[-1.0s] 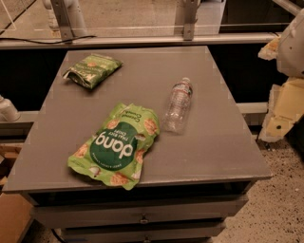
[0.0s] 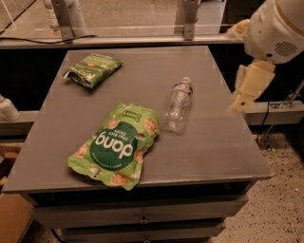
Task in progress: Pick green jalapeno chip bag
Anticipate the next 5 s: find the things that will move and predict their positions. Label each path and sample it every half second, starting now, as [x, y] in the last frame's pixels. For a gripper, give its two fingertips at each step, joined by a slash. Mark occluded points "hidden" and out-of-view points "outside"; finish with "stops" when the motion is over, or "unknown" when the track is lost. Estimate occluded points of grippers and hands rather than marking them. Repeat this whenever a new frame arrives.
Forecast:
robot gripper: [234, 111]/[228, 34] [205, 102]/[203, 30] [176, 94]/[178, 26] [154, 88]/[159, 24] [143, 90]/[151, 29] [132, 92]/[142, 34] [120, 92]/[133, 37] [107, 91]/[123, 40] [95, 92]/[112, 44] [89, 95]/[106, 49] [88, 91]/[101, 55]

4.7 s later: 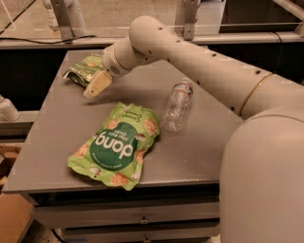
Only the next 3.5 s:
green jalapeno chip bag: [93, 70] [94, 70] [96, 69] [98, 69] [101, 70] [104, 62] [107, 54] [109, 48]
robot gripper: [87, 96]/[104, 51] [89, 88]/[100, 57] [90, 80]/[97, 62] [91, 74]/[95, 66] [92, 71]/[96, 64] [95, 60]/[99, 54] [98, 50]/[102, 43] [100, 43]/[104, 37]

